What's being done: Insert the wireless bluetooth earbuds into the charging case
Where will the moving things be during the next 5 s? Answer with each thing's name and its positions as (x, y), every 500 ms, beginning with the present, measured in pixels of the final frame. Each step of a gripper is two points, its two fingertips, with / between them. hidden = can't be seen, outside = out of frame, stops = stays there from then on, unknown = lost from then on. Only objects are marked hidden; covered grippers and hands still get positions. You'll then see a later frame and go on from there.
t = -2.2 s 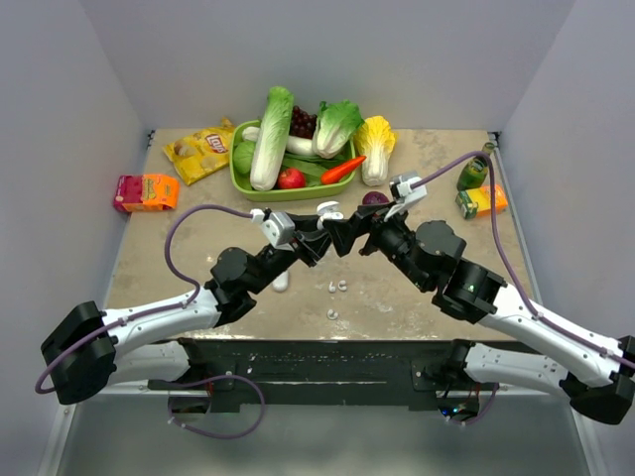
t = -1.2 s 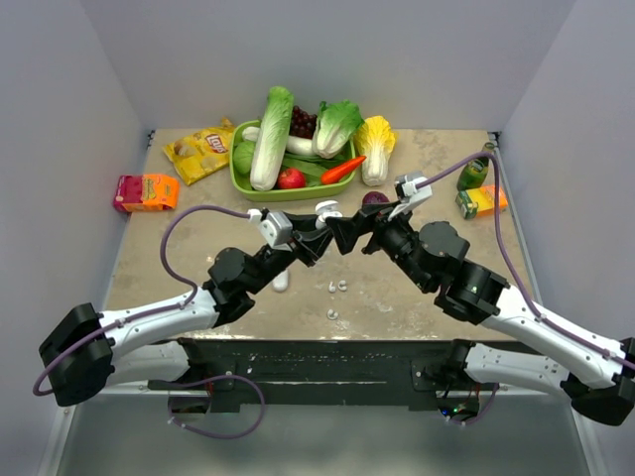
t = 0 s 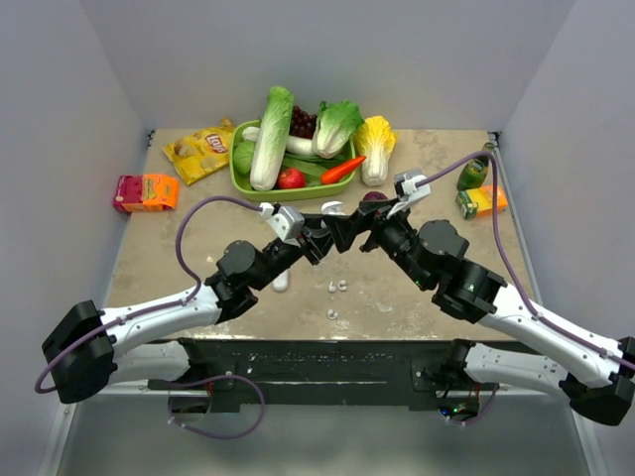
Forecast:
white charging case with dark mark: (332, 213) (332, 213) (329, 212) (319, 221) (308, 240) (319, 260) (319, 258) (319, 253) (287, 252) (279, 260) (279, 263)
robot's left gripper: (338, 215)/(346, 223) (338, 214)/(346, 222) (336, 213)/(343, 221) (333, 214)/(340, 223) (316, 244)/(322, 254) (327, 259)/(332, 269) (330, 259)/(334, 270) (328, 255)/(333, 265) (284, 248)/(290, 255) (298, 262)/(302, 271) (288, 263)/(291, 272)
robot's right gripper: (325, 215)/(359, 202) (327, 216)/(362, 205) (332, 214)/(367, 204) (342, 214)/(377, 204) (346, 224)/(379, 212) (325, 245)/(352, 222) (323, 255)/(349, 231) (335, 250)/(364, 228) (338, 268)/(369, 257) (331, 284)/(357, 274) (332, 290)/(337, 288)

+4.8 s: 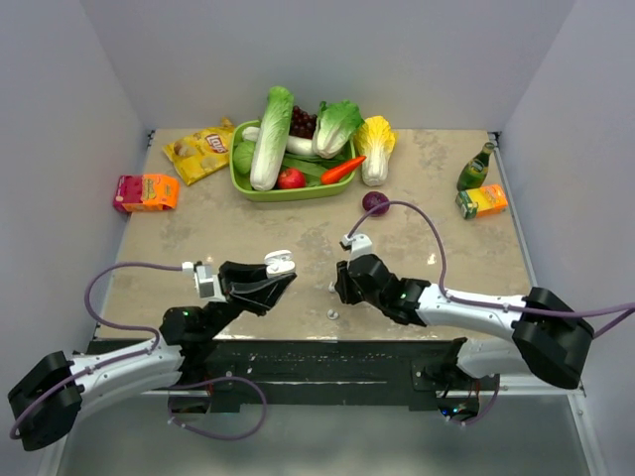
white earbud: (331, 288) (331, 288) hidden hidden hidden hidden hidden hidden (336, 276) hidden hidden
robot's right gripper: (335, 286)/(342, 284) (332, 298)/(337, 296) (328, 292)/(332, 290) (307, 285)/(324, 278) (316, 265)/(335, 257) (318, 273)/(335, 261) (323, 278)/(339, 266) (325, 275)/(343, 264) (329, 263)/(348, 254) (319, 265)/(336, 256) (323, 272)/(339, 264)

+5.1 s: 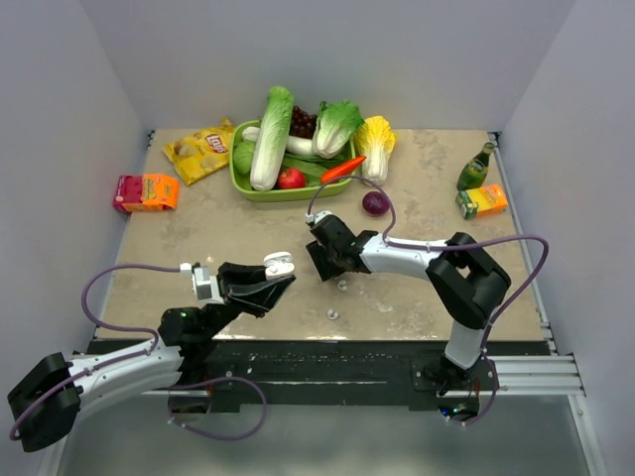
white charging case with dark mark: (279, 265) (279, 265) (277, 267) (279, 267) (279, 267) (278, 267) (281, 266) (287, 264) (306, 254) (323, 242) (333, 236)
white earbud: hidden (335, 276) (335, 276) (336, 276) hidden hidden hidden hidden hidden (348, 214) hidden
robot's left gripper: (291, 265)/(294, 275) (290, 265)/(294, 275) (290, 267)/(293, 277) (291, 267)/(294, 277) (291, 267)/(293, 277) (290, 268)/(293, 277) (293, 268)/(295, 277) (296, 264)/(300, 272) (313, 260)/(319, 267) (331, 241)/(336, 250) (340, 238)/(346, 247)
robot's right gripper: (323, 272)/(339, 264) (320, 273)/(335, 265) (322, 273)/(335, 265) (324, 275)/(338, 267) (327, 273)/(337, 268) (331, 272)/(335, 269) (332, 274)/(336, 272) (330, 233)/(336, 232) (345, 206)/(350, 204) (342, 220)/(346, 216) (334, 230)/(338, 226)

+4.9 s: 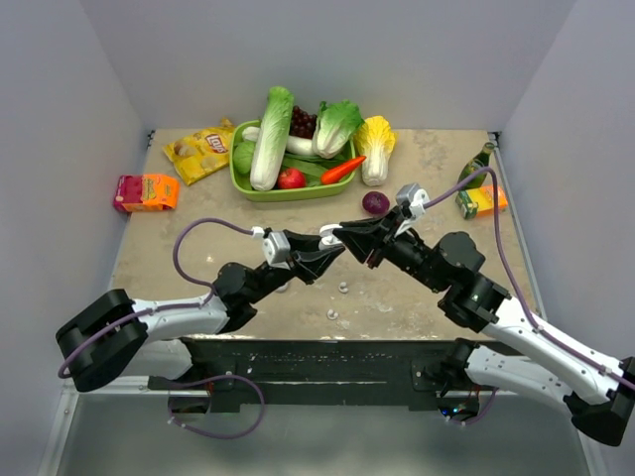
white charging case with dark mark: (331, 236) (337, 237) (337, 226) (337, 218) (329, 199) (337, 199) (338, 207) (336, 216) stops
white earbud: hidden (347, 227) (355, 216) (365, 206) (366, 201) (368, 202) (362, 205) (357, 206) (352, 207) stops
robot's left gripper: (339, 237)/(344, 246) (344, 237)/(349, 247) (347, 226)/(352, 238) (345, 219)/(351, 230) (338, 196)/(344, 207) (347, 199)/(353, 208) (345, 212)/(351, 221) (344, 217)/(350, 227) stops
robot's right gripper: (335, 229)/(338, 224) (345, 228)/(349, 223) (350, 218)/(354, 214) (361, 205)/(366, 201) (364, 200)/(368, 196) (363, 202)/(368, 198) (357, 205)/(362, 200) (351, 208)/(356, 203) (347, 208)/(352, 203) stops

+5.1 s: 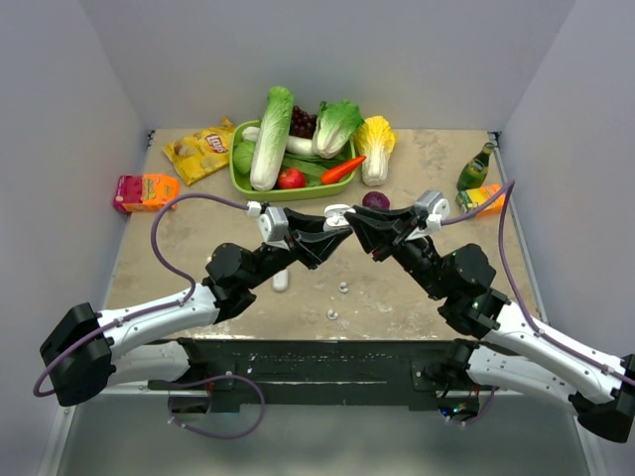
white charging case with dark mark: (337, 217) (336, 215) (336, 214) (331, 237) (325, 259) (325, 261) (326, 242) (322, 234) (315, 240) stops
robot's left gripper: (345, 218)/(351, 227) (345, 217)/(350, 227) (344, 216)/(350, 225) (339, 220)/(345, 230) (333, 260)/(336, 271) (333, 262)/(336, 274) (330, 257)/(335, 268) (319, 228)/(326, 229) (319, 246)/(325, 245) (308, 244)/(320, 242) (264, 237)/(283, 231)
robot's right gripper: (346, 212)/(351, 208) (343, 216)/(350, 209) (338, 217)/(358, 201) (369, 203)/(392, 194) (340, 206)/(364, 197) (321, 235)/(342, 222) (322, 239)/(344, 225) (351, 243)/(378, 237) (352, 253)/(378, 246) (351, 254)/(377, 247) (346, 263)/(370, 255)

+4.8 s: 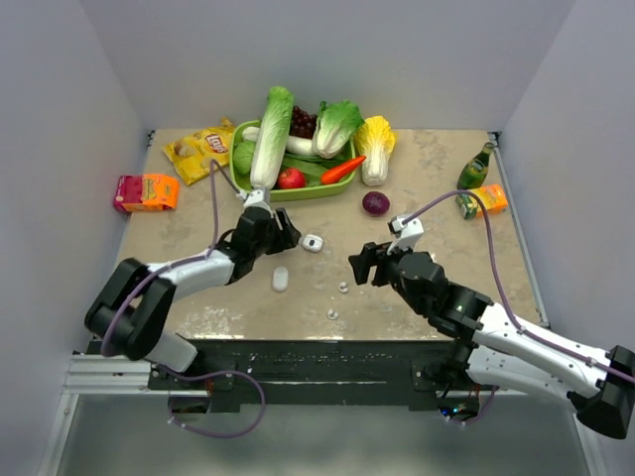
robot's left gripper: (280, 238)/(299, 234) (257, 268)/(257, 268) (263, 278)/(263, 278) (277, 287)/(277, 287) (281, 286)/(281, 286) (252, 281)/(279, 278) (265, 269)/(296, 276) (267, 274)/(297, 287) (270, 273)/(298, 286) (275, 275)/(299, 287) (278, 277)/(299, 287)
robot's right gripper: (349, 257)/(375, 250) (340, 272)/(360, 264) (336, 275)/(354, 267) (336, 275)/(354, 268) (336, 275)/(355, 267) (341, 273)/(362, 265) stops

